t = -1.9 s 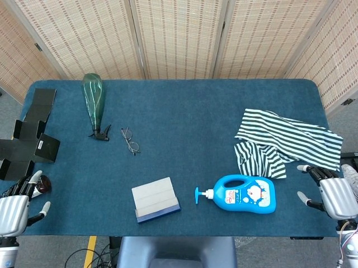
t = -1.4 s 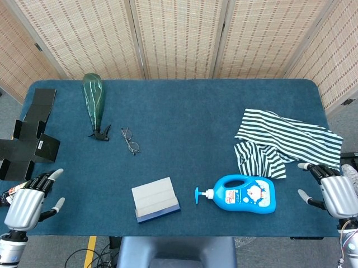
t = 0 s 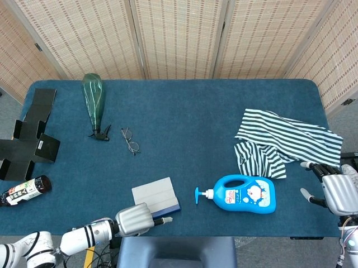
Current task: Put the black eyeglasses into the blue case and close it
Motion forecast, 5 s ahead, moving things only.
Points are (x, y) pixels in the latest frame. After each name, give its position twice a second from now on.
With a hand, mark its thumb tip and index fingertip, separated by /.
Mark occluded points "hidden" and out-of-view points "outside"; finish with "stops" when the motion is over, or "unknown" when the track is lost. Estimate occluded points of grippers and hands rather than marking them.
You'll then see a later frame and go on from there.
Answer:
black eyeglasses: (130, 141) (130, 141) (130, 141) (128, 137) (126, 135) stops
blue glasses case: (156, 200) (156, 200) (148, 190) (131, 177) (123, 172) (125, 177) (133, 185) (138, 188) (137, 189) (132, 196) (131, 198)
left robot hand: (147, 229)/(172, 219) (151, 226)/(176, 218) (149, 214)/(170, 202) (135, 197)/(152, 179) (114, 194)/(129, 173) (112, 203)/(125, 186) (128, 201)/(140, 185) (134, 193)/(148, 174) (131, 186)/(147, 165) (119, 189)/(134, 169) (127, 191)/(142, 170)

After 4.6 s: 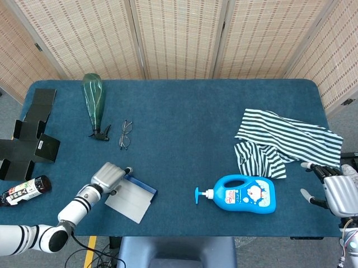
black eyeglasses: (126, 135) (126, 135) (126, 135) (126, 135) (126, 135) (126, 135) (126, 135) (135, 139) (144, 142) stops
blue glasses case: (131, 198) (131, 198) (131, 188) (129, 180) (128, 175) (128, 175) (128, 175) (129, 176) stops
left robot hand: (117, 190)/(131, 170) (129, 192)/(144, 170) (129, 177)/(140, 155) (124, 171)/(134, 147) (121, 160)/(128, 137) (118, 145)/(120, 128) (117, 144)/(116, 129) (130, 154)/(132, 140) (141, 154)/(145, 140) (141, 151)/(146, 136) (141, 149)/(145, 134)
right robot hand: (302, 190)/(302, 165) (305, 190)/(306, 165) (308, 190)/(309, 165) (309, 191)/(311, 165) (309, 191)/(311, 166) (308, 192)/(309, 167) (309, 192)/(310, 167) (306, 192)/(307, 167) (306, 192)/(306, 166) (308, 192)/(309, 166) (310, 192)/(311, 166)

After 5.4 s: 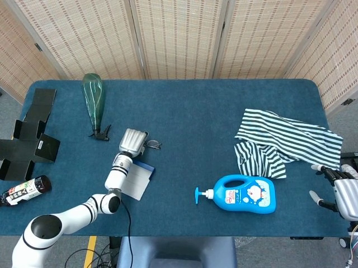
black eyeglasses: (146, 142) (145, 143) (145, 145) (145, 146) (136, 159) (126, 176) (126, 179) (127, 178) (126, 179) (125, 180) (132, 177)
left robot hand: (144, 148)/(147, 133) (144, 149)/(148, 137) (145, 149)/(148, 138) (143, 148)/(146, 136) (133, 161)/(138, 149) (121, 177)/(128, 166) (122, 180)/(129, 169) (122, 180)/(131, 165) (120, 183)/(134, 162) (119, 182)/(134, 158) (126, 180)/(142, 153)

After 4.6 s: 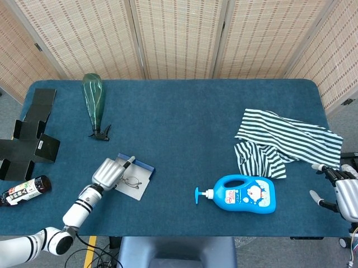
black eyeglasses: (125, 180) (133, 176) (135, 171) (132, 171) (133, 170) stops
left robot hand: (119, 182)/(134, 157) (128, 180)/(144, 152) (132, 174)/(146, 147) (128, 175)/(141, 147) (129, 173)/(141, 144) (130, 173)/(141, 144) (126, 176)/(138, 146) (130, 180)/(144, 153) (119, 194)/(135, 167) stops

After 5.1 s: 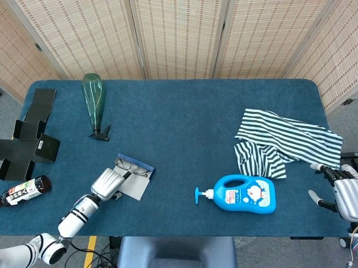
black eyeglasses: (133, 167) (135, 165) (137, 162) (137, 162) (136, 162) (130, 165) (119, 175) hidden hidden hidden hidden
blue glasses case: (130, 176) (132, 173) (134, 168) (136, 166) (135, 165) (128, 168) (118, 175) (122, 173) stops
left robot hand: (121, 193)/(136, 167) (123, 190)/(136, 162) (125, 181)/(135, 156) (128, 177)/(134, 160) (129, 175)/(131, 164) (121, 180)/(124, 168) (112, 183)/(115, 171) (120, 172)/(125, 160) (117, 169)/(126, 150) (114, 179)/(124, 159) (115, 181)/(123, 163)

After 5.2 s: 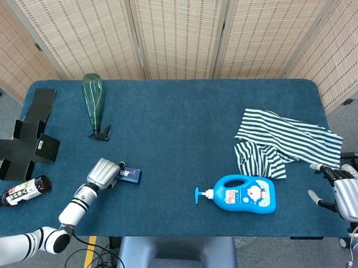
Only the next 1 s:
left robot hand: (116, 181)/(124, 164) (108, 174)/(114, 148) (80, 180)/(78, 152)
right robot hand: (309, 191)/(310, 166) (307, 190)/(307, 165) (299, 190)/(298, 165)

